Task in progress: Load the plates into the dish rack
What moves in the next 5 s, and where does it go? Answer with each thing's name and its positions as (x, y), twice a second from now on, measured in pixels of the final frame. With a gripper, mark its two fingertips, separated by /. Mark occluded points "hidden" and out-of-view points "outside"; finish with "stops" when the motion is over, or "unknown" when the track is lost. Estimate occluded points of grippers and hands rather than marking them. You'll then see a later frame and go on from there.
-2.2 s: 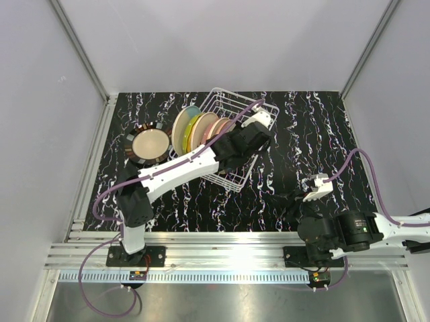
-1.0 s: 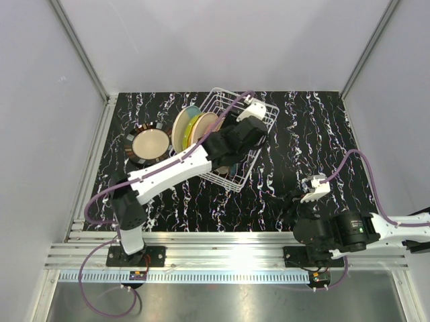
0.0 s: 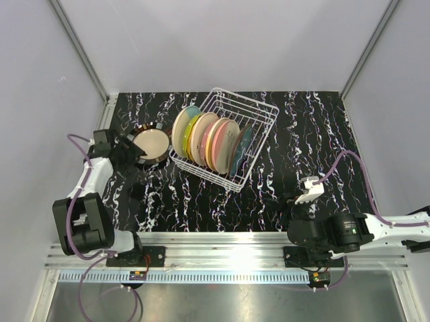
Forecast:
cream plate with dark striped rim: (150, 144) (150, 144) (150, 144) (150, 144) (150, 144) (149, 144) (137, 151) (135, 163) (148, 176) (155, 180) (162, 182)
robot's left gripper: (135, 168)/(145, 154) (133, 176)/(138, 156) (134, 169)/(136, 150) (135, 164)/(136, 147) (138, 161)/(141, 148) (139, 157)/(139, 157) (124, 159)/(124, 158) (120, 170)/(120, 169) (135, 185)/(135, 184) (139, 191)/(140, 190) (146, 193)/(146, 193)
robot's right gripper: (264, 199)/(277, 198) (267, 200)/(279, 198) (269, 200)/(281, 199) (271, 199)/(282, 198) (272, 199)/(283, 197) (272, 199)/(283, 198) (263, 199)/(276, 196) (209, 209)/(226, 194) (172, 208)/(183, 189) (165, 214)/(171, 195) (169, 205)/(173, 192)

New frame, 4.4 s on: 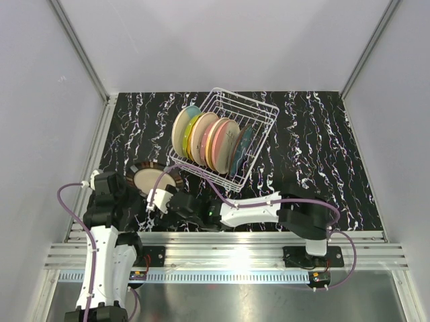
cream plate with dark striped rim: (154, 180) (161, 182) (165, 187) (173, 211) (194, 211) (219, 206) (234, 183) (260, 152) (293, 144) (277, 152) (269, 151)
robot's left gripper: (139, 190)/(139, 190) (145, 193)/(145, 192) (147, 190)/(152, 182) (139, 157)/(148, 143) (136, 148)/(147, 136) (129, 145)/(143, 135) stops
robot's right gripper: (164, 216)/(171, 196) (169, 207)/(174, 193) (173, 199)/(174, 195) (180, 224)/(182, 221) (203, 225)/(204, 222) (227, 221)/(229, 219) (233, 202)/(235, 199) (253, 159)/(257, 158) (291, 155)/(294, 155) (276, 156)/(279, 156) (270, 146)/(272, 147)

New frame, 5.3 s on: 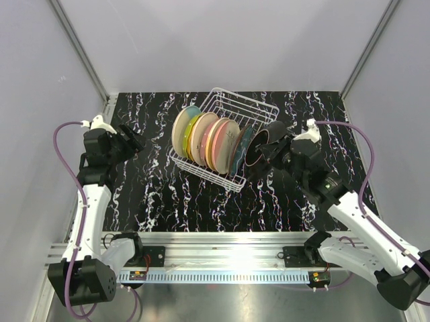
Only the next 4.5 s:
cream plate with dark striped rim: (264, 151) (262, 152) (259, 154) (253, 154) (248, 152) stops
robot's right gripper: (263, 146)/(265, 147) (258, 144)/(260, 145) (259, 150)/(261, 151) (254, 149)/(257, 151) (250, 134)/(257, 139) (250, 109)/(260, 115) (271, 135)/(293, 140) (288, 144)/(312, 153) (296, 144)/(318, 156) (295, 145)/(316, 157)

